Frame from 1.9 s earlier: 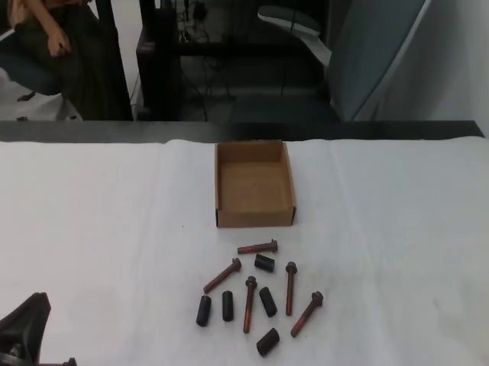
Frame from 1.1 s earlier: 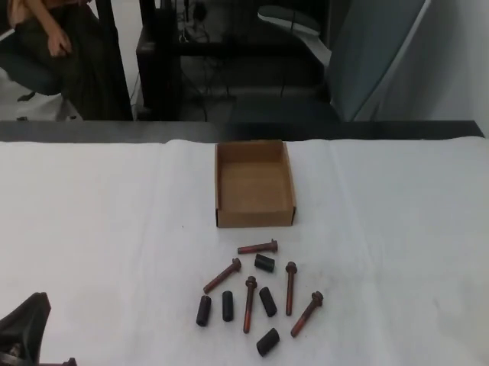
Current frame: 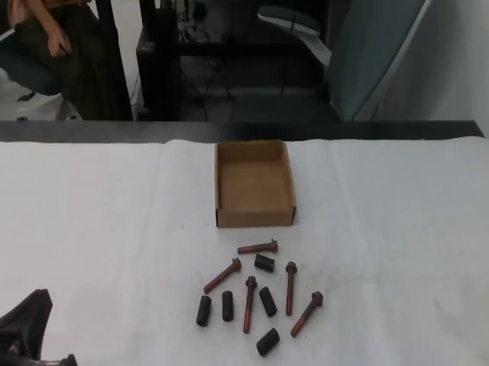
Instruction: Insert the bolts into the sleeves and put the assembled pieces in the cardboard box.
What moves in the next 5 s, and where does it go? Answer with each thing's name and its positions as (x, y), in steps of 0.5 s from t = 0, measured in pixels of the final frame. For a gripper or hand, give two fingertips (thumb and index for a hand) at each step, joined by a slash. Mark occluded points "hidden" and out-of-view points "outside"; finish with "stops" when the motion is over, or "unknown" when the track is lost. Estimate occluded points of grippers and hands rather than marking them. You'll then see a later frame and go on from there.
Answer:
rusty hex bolt: (307, 313) (307, 313) (307, 313) (307, 313) (307, 313) (307, 313) (307, 313) (307, 313) (297, 307) (293, 303) (293, 303)
left gripper: (37, 290)/(47, 290) (33, 243)/(44, 246) outside (73, 118)/(80, 130) (127, 184)/(153, 203) (151, 231)/(186, 249) (153, 252)/(189, 265) (145, 259)/(185, 271) (144, 261)/(184, 274) (144, 262)/(184, 274) (148, 254)/(187, 266)
right gripper: outside outside outside outside (367, 194)/(432, 227) (340, 215)/(402, 249) (311, 251)/(366, 289) (306, 291)/(355, 329) (301, 307)/(346, 342) (289, 268)/(331, 303) (293, 268)/(335, 302)
human hand: (72, 52)/(64, 55) (72, 52)/(64, 55) (72, 52)/(64, 55) (71, 50)/(64, 54) (71, 50)/(64, 54) (72, 51)/(64, 55) (73, 53)/(64, 55) (73, 53)/(64, 55) (72, 52)/(64, 55) (71, 50)/(64, 54) (89, 4)/(82, 10)

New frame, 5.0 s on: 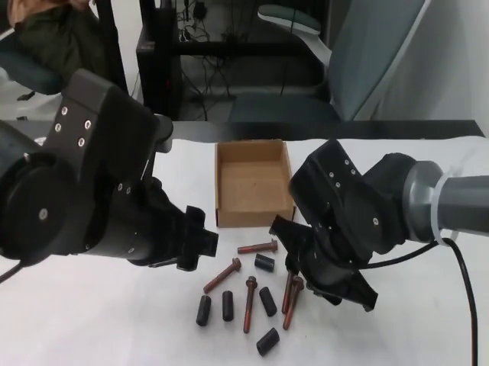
rusty hex bolt: (293, 303) (293, 303) (299, 309) (304, 316) (316, 305) (330, 279) (332, 278) (328, 277) (324, 270) (322, 250) (323, 175)
black cylindrical sleeve: (204, 311) (204, 311) (204, 311) (204, 311) (204, 311) (204, 311) hidden (204, 311) (204, 314) (205, 325) hidden
left gripper: (148, 254)/(187, 266) (148, 252)/(188, 265) (148, 252)/(188, 264) (148, 252)/(188, 263) (151, 268)/(198, 275) (151, 301)/(212, 303) (151, 322)/(212, 331) (154, 301)/(214, 310) (163, 310)/(211, 318) (199, 287)/(217, 291) (223, 104)/(239, 113)
right gripper: (293, 268)/(335, 302) (293, 274)/(336, 310) (297, 291)/(328, 313) (301, 307)/(319, 316) (311, 301)/(322, 303) (324, 277)/(336, 278) (325, 275)/(338, 277) (322, 274)/(334, 275) (317, 268)/(330, 270) (315, 250)/(328, 249) (315, 175)/(327, 163)

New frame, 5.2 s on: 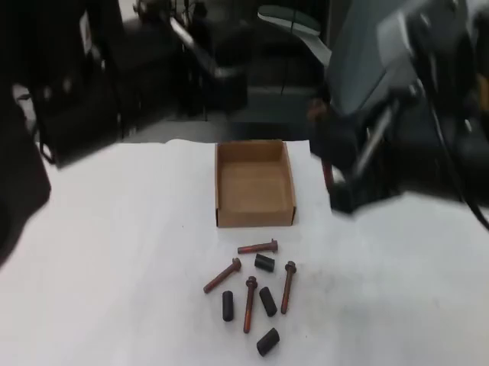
rusty hex bolt: (323, 145) (321, 229) (325, 171) (336, 88) (313, 63) (277, 102) (277, 111) (276, 108) (272, 112) (266, 125) (261, 133)
black cylindrical sleeve: hidden (260, 59) (261, 78) (262, 153) (252, 180) (257, 172) (264, 172) (264, 171) (262, 167) (260, 157) (259, 147)
left gripper: (233, 30)/(248, 42) (256, 44)/(271, 59) (258, 63)/(274, 79) (257, 140)/(274, 155) (247, 169)/(265, 182) (252, 159)/(270, 172) (258, 159)/(278, 172) (258, 158)/(278, 171) (256, 154)/(276, 168) (255, 145)/(275, 158) (252, 136)/(270, 146)
right gripper: (315, 145)/(327, 128) (313, 230)/(324, 213) (316, 172)/(327, 156) (320, 84)/(342, 68) (304, 64)/(322, 45) (268, 102)/(284, 84) (267, 109)/(283, 91) (267, 106)/(284, 90) (264, 110)/(280, 94) (264, 120)/(283, 104) (291, 103)/(325, 85)

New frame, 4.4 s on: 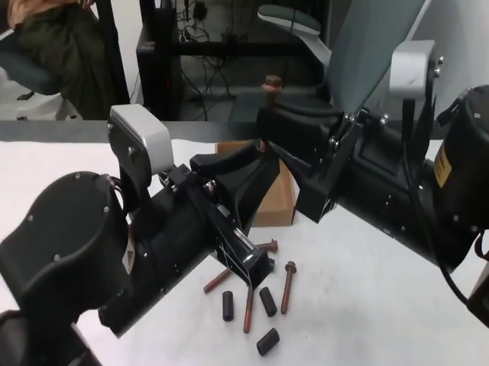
rusty hex bolt: (267, 124) (262, 131) (257, 139) (252, 165) (238, 183) (234, 196) hidden hidden hidden hidden hidden
black cylindrical sleeve: (261, 159) (259, 149) (257, 139) hidden hidden (237, 201) hidden hidden hidden hidden hidden
left gripper: (255, 146)/(276, 161) (252, 138)/(271, 148) (249, 129)/(267, 136) (245, 153)/(261, 157) (231, 176)/(247, 179) (219, 181)/(247, 184) (213, 198)/(251, 202) (207, 223)/(250, 230) (201, 248)/(249, 258) (186, 298)/(231, 307) (202, 299)/(243, 300)
right gripper: (259, 123)/(274, 108) (286, 107)/(317, 89) (313, 90)/(360, 70) (317, 120)/(365, 100) (308, 149)/(350, 128) (303, 153)/(343, 132) (311, 178)/(347, 160) (326, 219)/(356, 203) (341, 259)/(365, 247) (343, 267)/(367, 256) (343, 268)/(367, 256)

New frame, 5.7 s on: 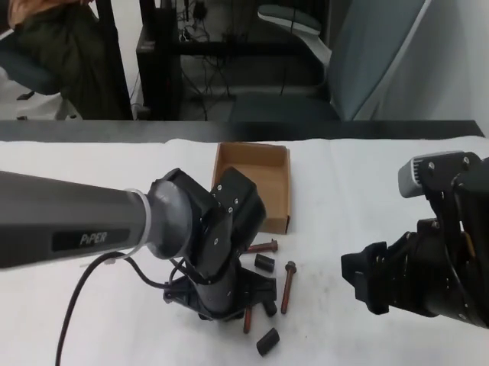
rusty hex bolt: (287, 287) (287, 287) (287, 287) (287, 287) (286, 270) (278, 189) (270, 107) (266, 63) (263, 44) (260, 33) (251, 54)
black cylindrical sleeve: (228, 306) hidden hidden hidden hidden hidden (253, 162) (252, 148) (251, 125) (250, 106) (249, 104)
left gripper: (217, 312)/(238, 313) (209, 285)/(229, 287) (120, 212)/(143, 215) (92, 197)/(115, 199) (93, 188)/(115, 191) (156, 175)/(177, 183) (219, 163)/(239, 174) (244, 145)/(263, 157) (242, 122)/(262, 135) (241, 104)/(261, 116) (240, 102)/(260, 114)
right gripper: (343, 269)/(367, 258) (315, 284)/(340, 265) (298, 268)/(336, 280) (284, 285)/(321, 299) (279, 265)/(297, 268) (270, 182)/(285, 177) (260, 98)/(274, 85) (255, 52)/(269, 37) (253, 32)/(269, 18) (249, 19)/(267, 6) (239, 40)/(257, 26)

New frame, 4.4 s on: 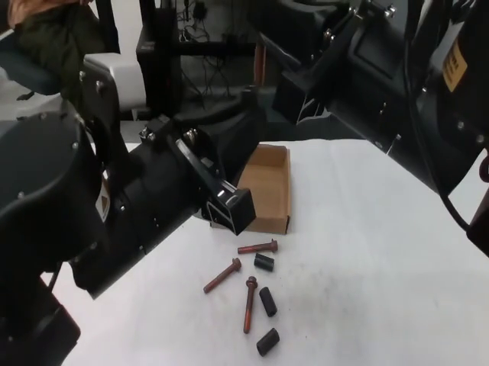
rusty hex bolt: (261, 29) (253, 50) (249, 87) (241, 125) (228, 147) (234, 185) hidden hidden hidden (254, 200) (254, 200)
black cylindrical sleeve: (250, 107) (249, 105) (249, 105) (241, 112) (226, 120) hidden hidden hidden hidden (256, 198) (256, 198)
rusty hex bolt: (223, 275) (223, 275) (223, 275) (223, 275) (223, 275) (223, 275) (223, 275) (223, 275) (223, 275) (223, 275) (218, 263)
left gripper: (241, 104)/(261, 117) (240, 103)/(260, 115) (240, 103)/(260, 115) (232, 109)/(251, 119) (221, 136)/(238, 142) (227, 179)/(245, 183) (227, 192)/(252, 197) (228, 204)/(260, 211) (222, 233)/(246, 242) (216, 262)/(233, 273) (209, 261)/(223, 273)
right gripper: (251, 15)/(269, 2) (241, 36)/(259, 22) (230, 47)/(259, 27) (253, 51)/(300, 27) (297, 78)/(348, 55) (298, 119)/(346, 93) (304, 159)/(351, 133) (310, 198)/(356, 172) (309, 210)/(354, 186) (308, 221)/(352, 200) (299, 246)/(340, 233)

